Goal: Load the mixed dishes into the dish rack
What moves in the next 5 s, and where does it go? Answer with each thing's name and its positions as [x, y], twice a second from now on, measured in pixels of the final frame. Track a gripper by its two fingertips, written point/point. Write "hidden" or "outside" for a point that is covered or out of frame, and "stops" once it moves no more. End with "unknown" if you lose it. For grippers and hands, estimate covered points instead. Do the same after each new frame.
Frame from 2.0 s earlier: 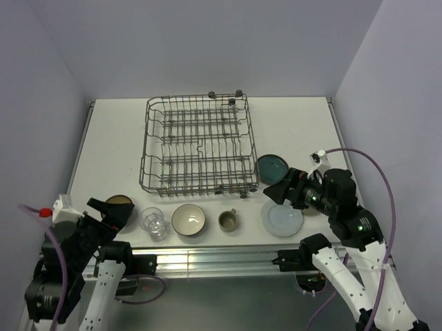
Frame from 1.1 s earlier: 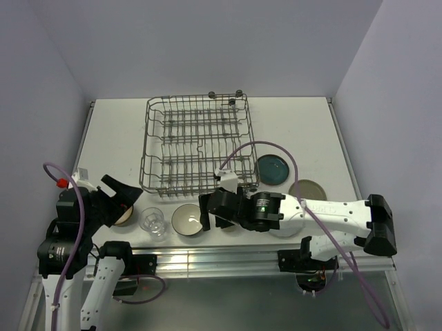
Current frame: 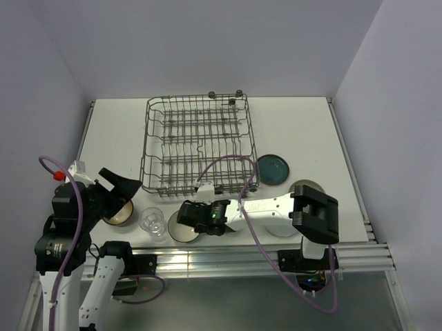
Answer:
teal and cream bowl: [184, 226] [192, 216] [210, 202] [221, 193] [229, 187] [230, 187] [229, 186] [229, 186] [228, 185] [229, 185] [223, 178]
robot's left gripper: [124, 197]/[140, 182] [146, 187]/[159, 179] [163, 185]/[170, 185] [192, 171]/[202, 170] [203, 177]/[215, 177] [212, 184]/[224, 185] stops
robot's right gripper: [201, 223]/[201, 223] [209, 213]/[209, 213] [225, 196]/[225, 196] [237, 184]/[238, 184] [242, 183]/[242, 183] [242, 184]/[242, 184] [239, 182]/[240, 182] [239, 182]/[239, 182] [239, 180]/[239, 180] [237, 177]/[240, 177] [229, 174]/[248, 173]

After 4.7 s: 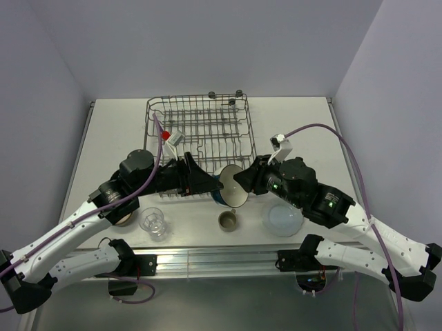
teal and cream bowl: [229, 186] [218, 173] [199, 146] hidden [172, 116] [172, 117] [173, 118] [175, 121] stops
robot's left gripper: [215, 187]/[222, 185] [206, 182]/[218, 180] [189, 144]/[210, 142] [166, 120]/[185, 120] [168, 115]/[184, 118] [167, 111]/[182, 115] [167, 115]/[183, 120] [165, 112]/[185, 116] [140, 116]/[164, 112] [106, 164]/[125, 144] [110, 207]/[118, 186]
robot's right gripper: [234, 175]/[241, 174] [235, 173]/[254, 171] [268, 167]/[287, 168] [271, 176]/[290, 177] [269, 181]/[289, 182] [269, 182]/[289, 182] [269, 182]/[289, 182] [269, 183]/[289, 183] [266, 183]/[286, 183] [269, 185]/[288, 185] [273, 187]/[291, 187]

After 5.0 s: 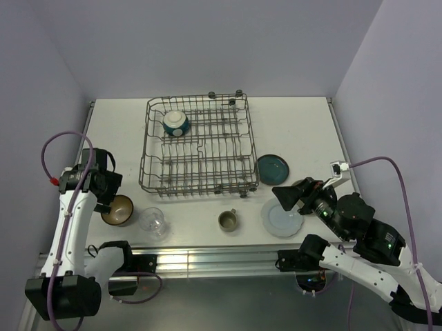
brown patterned bowl: [117, 210] [117, 210] [115, 212] [111, 216] [119, 175] [172, 164] [199, 169] [204, 171] [205, 171] stops
robot's left gripper: [110, 208]/[118, 187] [117, 211]/[124, 190] [123, 208]/[126, 199] [114, 200]/[114, 200] [101, 152]/[102, 152] [179, 154]/[179, 153] [198, 162]/[198, 162] [202, 164]/[202, 164] [205, 165]/[205, 165] stops
robot's right gripper: [273, 187]/[291, 187] [275, 187]/[293, 188] [275, 187]/[293, 188] [268, 188]/[287, 188] [237, 188]/[257, 183] [213, 189]/[229, 178] [203, 183]/[220, 173] [201, 179]/[220, 170] [202, 177]/[218, 169] [203, 175]/[218, 169] [204, 174]/[220, 168]

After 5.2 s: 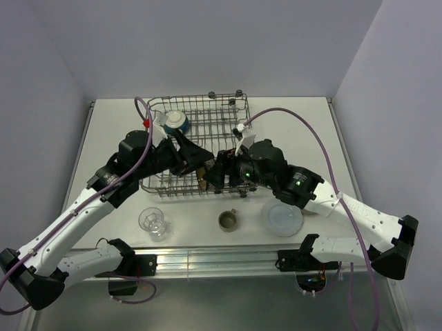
brown patterned bowl: [208, 172] [211, 172] hidden hidden hidden [227, 117] [227, 119] stops
small olive mug: [228, 221] [228, 221] [228, 221] [228, 221] [228, 221] [228, 221] [228, 221] [228, 221] [228, 221] [228, 220] [229, 210]
robot's left gripper: [204, 163]/[212, 155] [184, 156]/[199, 141] [154, 166]/[171, 151] [161, 175]/[179, 163] [169, 175]/[186, 167] [185, 196]/[203, 190] [187, 202]/[205, 197] [203, 226]/[221, 223] [211, 228]/[228, 225] [219, 225]/[220, 225] [217, 204]/[218, 204]
robot's right gripper: [204, 175]/[220, 169] [206, 174]/[223, 169] [201, 129]/[220, 124] [214, 120]/[230, 113] [217, 120]/[230, 111] [218, 122]/[230, 113] [210, 120]/[228, 110] [242, 118]/[269, 118] [269, 156]/[294, 158] [275, 168]/[299, 169] [243, 195]/[259, 192]

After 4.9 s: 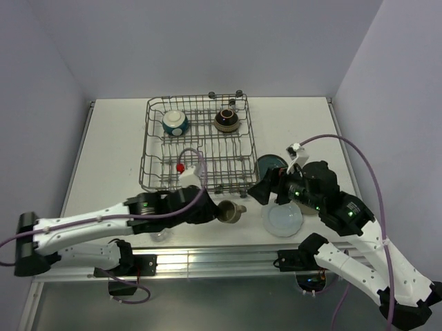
small olive mug: [230, 212] [226, 195] [229, 194] [231, 193] [226, 190] [223, 183] [228, 171] [234, 169] [239, 174] stops
robot's left gripper: [220, 211]/[220, 211] [218, 195]/[218, 195] [224, 194]/[224, 194] [227, 194]/[227, 194] [226, 191]/[226, 190] [191, 190]/[197, 175] [161, 206]/[177, 190] [151, 212]/[167, 198] [151, 216]/[168, 203] [158, 213]/[168, 206] [162, 212]/[163, 212]
robot's right gripper: [249, 190]/[268, 187] [240, 201]/[244, 194] [239, 201]/[241, 191] [236, 196]/[235, 187] [233, 189]/[232, 183] [222, 182]/[228, 179] [216, 153]/[231, 153] [231, 169]/[246, 166] [228, 171]/[249, 166] [233, 152]/[258, 151] [249, 158]/[273, 157]

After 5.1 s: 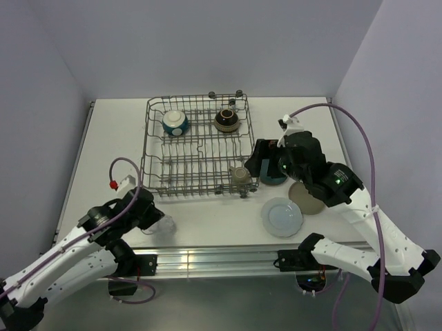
clear drinking glass: [157, 223] [190, 203] [201, 195] [205, 193] [203, 189] [191, 158] [179, 164] [176, 169] [172, 168] stops
robot's left gripper: [162, 214]/[162, 214] [187, 197]/[187, 197] [194, 191]/[194, 191] [197, 191]/[197, 191] [192, 188]/[190, 185] [140, 193]/[153, 175] [127, 200]/[142, 181] [133, 202]/[150, 184] [165, 207]/[185, 196] [222, 228]/[243, 223] [256, 237]/[269, 229]
robot's right gripper: [246, 164]/[270, 162] [224, 188]/[238, 183] [219, 194]/[225, 188] [216, 193]/[218, 188] [212, 190]/[216, 187] [185, 151]/[200, 150] [173, 166]/[189, 162] [168, 174]/[190, 166] [193, 154]/[219, 149] [257, 156]/[283, 159] [278, 165]/[302, 170]

